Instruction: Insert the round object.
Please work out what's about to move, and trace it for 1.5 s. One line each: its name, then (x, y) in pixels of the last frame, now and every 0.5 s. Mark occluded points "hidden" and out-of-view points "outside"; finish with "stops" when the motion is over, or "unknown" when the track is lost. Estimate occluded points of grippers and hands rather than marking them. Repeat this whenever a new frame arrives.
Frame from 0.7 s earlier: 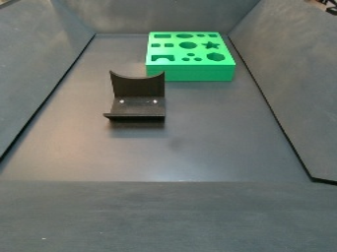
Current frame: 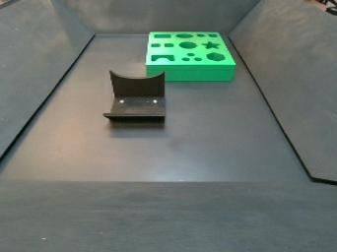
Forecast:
purple cylinder: hidden (188, 7) (188, 16) (189, 25)

